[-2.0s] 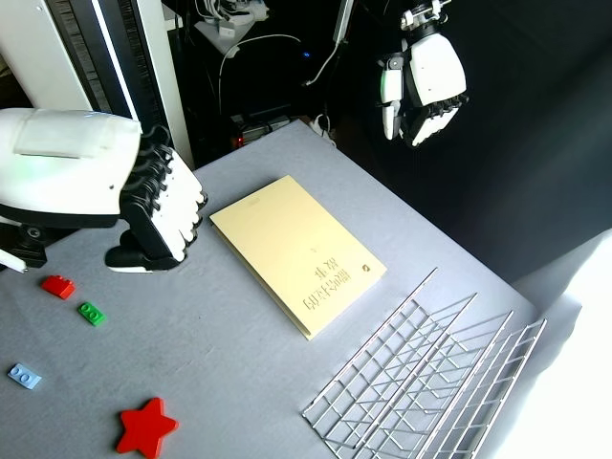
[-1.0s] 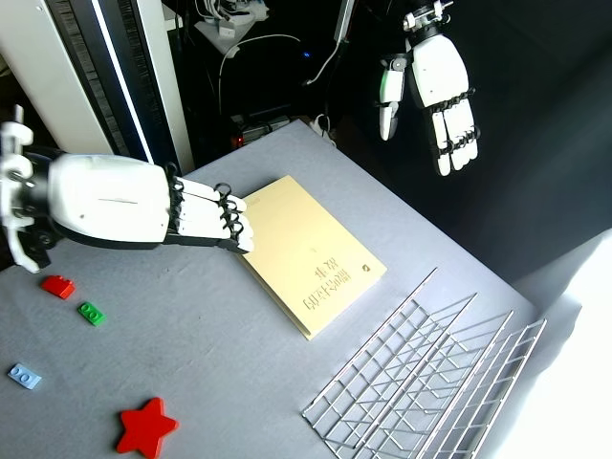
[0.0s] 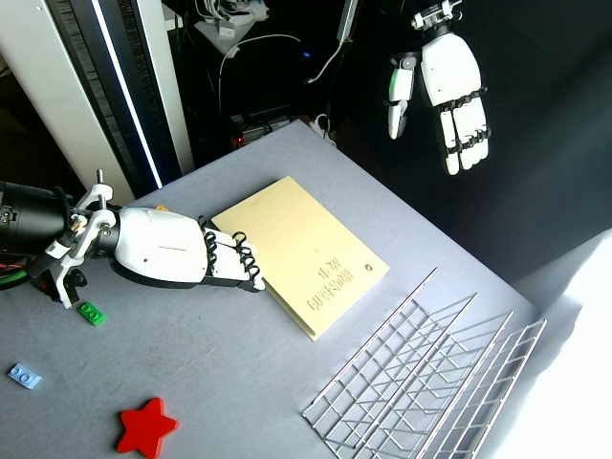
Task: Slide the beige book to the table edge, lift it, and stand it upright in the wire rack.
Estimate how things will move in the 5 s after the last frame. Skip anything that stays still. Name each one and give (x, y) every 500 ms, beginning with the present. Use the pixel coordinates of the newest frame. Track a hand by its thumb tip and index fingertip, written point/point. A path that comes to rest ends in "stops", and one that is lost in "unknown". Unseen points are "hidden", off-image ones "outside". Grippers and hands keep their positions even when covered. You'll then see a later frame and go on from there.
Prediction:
beige book: (299, 256) (303, 257) (303, 257) (307, 255) (319, 248) (334, 240) (345, 233) (354, 227) (364, 222) (373, 217) (377, 214)
left robot hand: (203, 251)/(247, 247) (206, 258)/(255, 254) (201, 271)/(255, 265) (213, 268)/(255, 262) (235, 261)/(270, 256) (260, 252)/(290, 248) (277, 245)/(305, 242) (288, 237)/(315, 235) (303, 232)/(328, 230) (316, 228)/(341, 226) (323, 226)/(347, 226)
right robot hand: (394, 137)/(452, 173) (393, 137)/(449, 175) (396, 139)/(456, 175) (396, 139)/(454, 176) (401, 139)/(460, 174) stops

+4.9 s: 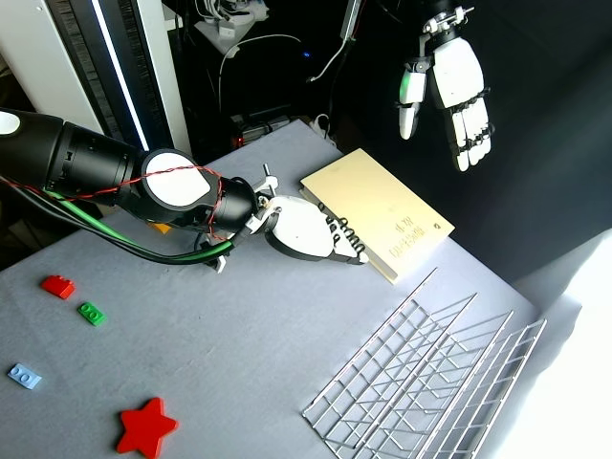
beige book: (376, 215) (381, 210) (389, 205) stops
left robot hand: (322, 228)/(346, 228) (325, 219)/(350, 219) (335, 212)/(357, 212) (324, 228)/(349, 227) (302, 243)/(334, 239) (216, 244)/(292, 244) (169, 231)/(263, 231) (174, 212)/(262, 211) (176, 208)/(263, 206) stops
right robot hand: (405, 138)/(463, 170) (406, 138)/(465, 169) (407, 138)/(464, 169) (408, 138)/(465, 169) (409, 138)/(467, 170) (411, 136)/(470, 171) (401, 136)/(455, 178) (416, 143)/(470, 175) (426, 155)/(477, 179) (419, 163)/(466, 184) (419, 170)/(464, 191)

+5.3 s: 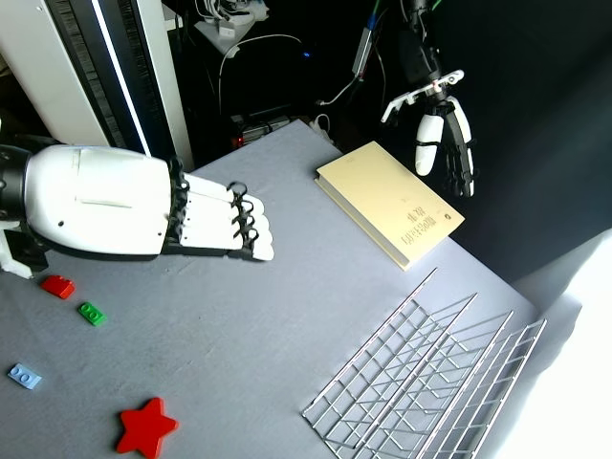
beige book: (389, 205) (389, 205) (387, 205) (385, 206) (383, 206) (387, 207) (403, 203) (424, 195) (448, 194) (480, 192) (519, 187)
left robot hand: (177, 208)/(263, 207) (174, 229)/(263, 243) (164, 237)/(258, 252) (154, 245)/(252, 262) (146, 250)/(248, 269) stops
right robot hand: (422, 174)/(467, 195) (415, 184)/(456, 207) (410, 188)/(450, 207) (404, 192)/(443, 208) (400, 195)/(437, 208) (405, 196)/(442, 212) (419, 189)/(461, 206) (437, 175)/(484, 191) (453, 167)/(507, 183) (478, 156)/(537, 173) (528, 137)/(575, 160)

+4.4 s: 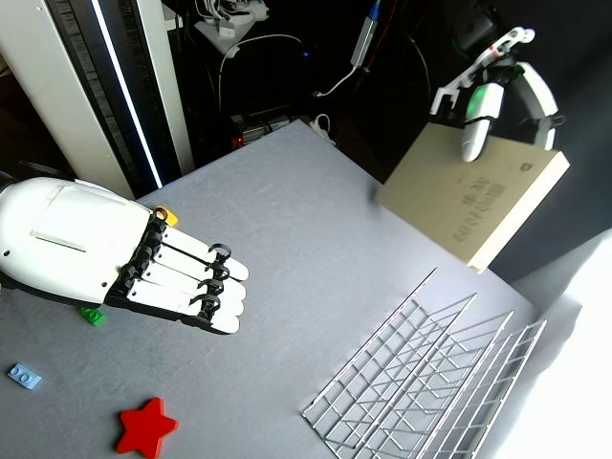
beige book: (472, 193) (512, 188) (551, 183) (554, 195) (541, 216) (527, 235) (534, 243) (525, 257) (514, 271) (523, 277) (515, 285)
left robot hand: (147, 252)/(248, 274) (147, 251)/(249, 273) (147, 250)/(249, 272) (148, 248)/(251, 269) (150, 247)/(253, 268) (150, 247)/(254, 267) stops
right robot hand: (469, 160)/(530, 175) (518, 141)/(567, 163) (567, 122)/(605, 151) (573, 125)/(610, 156) (551, 148)/(608, 178) (525, 175)/(602, 203) (528, 183)/(606, 210) (522, 194)/(599, 222) (504, 209)/(579, 235) (514, 213)/(588, 240) (503, 222)/(577, 249)

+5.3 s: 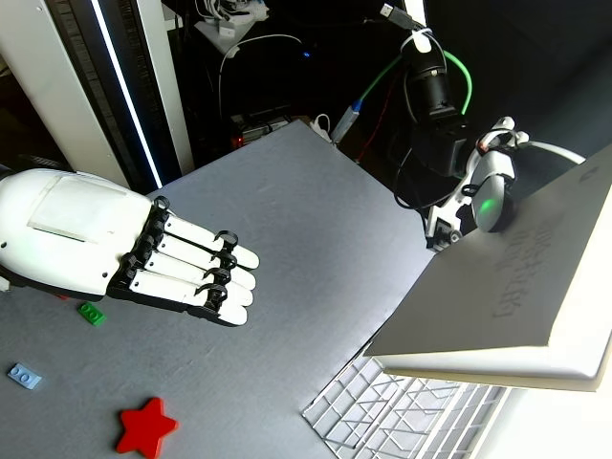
beige book: (506, 291) (503, 291) (515, 291) (513, 290) (512, 285) (514, 279) (533, 268) (533, 260) (520, 256) (512, 254) (516, 257)
left robot hand: (153, 242)/(259, 262) (154, 241)/(259, 261) (155, 239)/(262, 257) (158, 237)/(265, 254) (163, 233)/(268, 250) (170, 230)/(274, 245) (172, 230)/(274, 246) (173, 230)/(274, 246) (178, 225)/(280, 238) (181, 223)/(282, 235) (186, 221)/(285, 234)
right robot hand: (489, 230)/(564, 256) (486, 235)/(560, 260) (495, 234)/(569, 260) (491, 235)/(566, 262) (489, 235)/(564, 262) (492, 230)/(566, 258) (514, 215)/(585, 250) (514, 210)/(584, 247) (499, 212)/(571, 248) (484, 215)/(557, 250) (486, 215)/(559, 251)

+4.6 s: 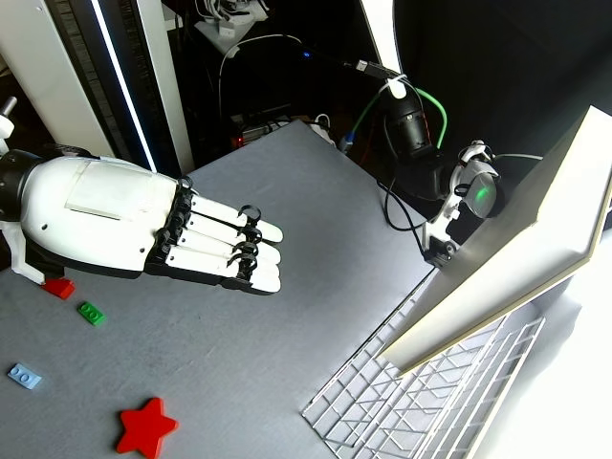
beige book: (511, 253) (518, 258) (525, 262) (509, 262) (510, 282) (509, 288) (499, 296) (478, 312) (472, 295) (466, 284) (473, 291)
left robot hand: (182, 223)/(282, 235) (187, 221)/(286, 234) (192, 219)/(289, 232) (198, 215)/(294, 225) (200, 213)/(296, 222) (204, 209)/(300, 217) (208, 206)/(303, 213) stops
right robot hand: (481, 216)/(555, 251) (487, 215)/(561, 251) (492, 214)/(567, 251) (476, 225)/(553, 256) (484, 241)/(557, 267) (484, 247)/(556, 272) (486, 248)/(559, 277) (497, 247)/(570, 287) (475, 252)/(564, 298) (480, 224)/(587, 291) (481, 212)/(595, 289)

